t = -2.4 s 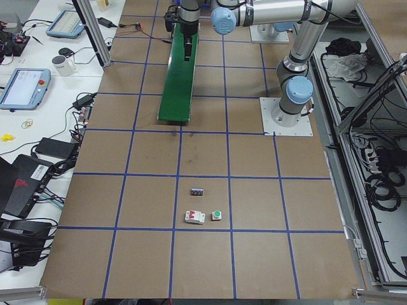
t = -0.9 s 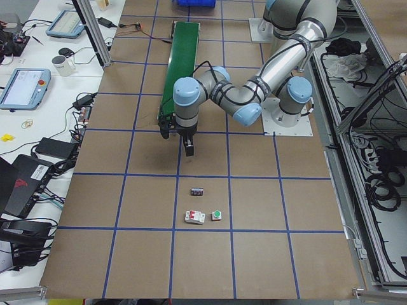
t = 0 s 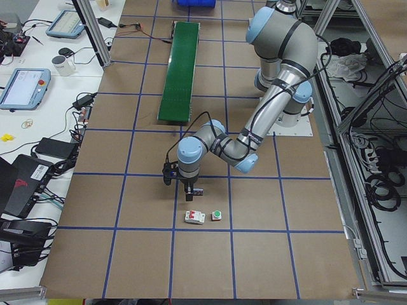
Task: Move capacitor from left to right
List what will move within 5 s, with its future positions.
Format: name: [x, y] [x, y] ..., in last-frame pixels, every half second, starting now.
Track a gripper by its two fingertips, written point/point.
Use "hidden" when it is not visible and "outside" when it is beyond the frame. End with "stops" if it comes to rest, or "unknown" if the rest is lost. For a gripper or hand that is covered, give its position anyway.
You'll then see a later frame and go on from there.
dark cylindrical capacitor: [197, 191] [197, 191] [197, 191] [196, 187] [189, 170] [182, 148] [170, 112] [167, 110] [164, 108] [164, 106] [166, 104]
robot's left gripper: [189, 198]/[188, 179] [188, 200]/[188, 182] [191, 200]/[194, 182] [194, 197]/[196, 187] [198, 193]/[199, 186] [177, 148]/[178, 142] [167, 115]/[168, 110] [169, 109]/[170, 104] [162, 109]/[163, 104] [162, 110]/[162, 104] [172, 106]/[170, 93]
robot's right gripper: outside outside outside outside outside [195, 1]/outside [190, 10]/[190, 1] [186, 25]/[186, 16] [181, 30]/[181, 21] [181, 33]/[181, 24] [181, 34]/[181, 25]

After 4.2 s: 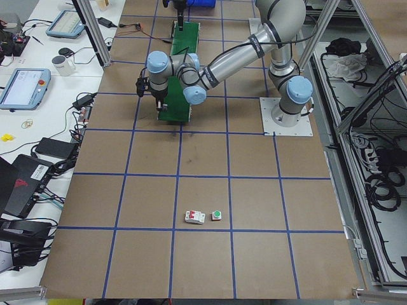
dark cylindrical capacitor: [163, 107] [165, 105] [167, 103] [165, 95] [168, 89] [169, 84] [169, 77] [170, 72] [171, 67] hidden hidden
robot's left gripper: [161, 110]/[161, 105] [167, 107]/[166, 100] [177, 99]/[173, 84] [184, 86]/[180, 71] [188, 88]/[183, 74] [188, 87]/[183, 72] [188, 82]/[184, 67] [186, 77]/[184, 62] [180, 76]/[178, 62] [176, 78]/[173, 64] [175, 81]/[173, 68]
robot's right gripper: [181, 31]/[181, 22] [181, 34]/[181, 25] [181, 34]/[181, 25] [181, 34]/[181, 25] [182, 36]/[181, 27] [180, 38]/[178, 31] [181, 41]/[178, 34] [181, 42]/[179, 35] [179, 40]/[177, 35] stops

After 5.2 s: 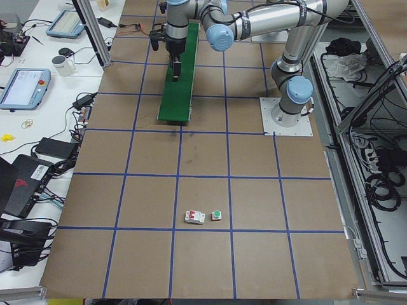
robot's right gripper: [178, 39]/[176, 34] [178, 39]/[176, 34] [179, 41]/[176, 36] [181, 42]/[177, 36] [180, 39]/[177, 36] [178, 28]/[177, 26] outside outside outside outside outside

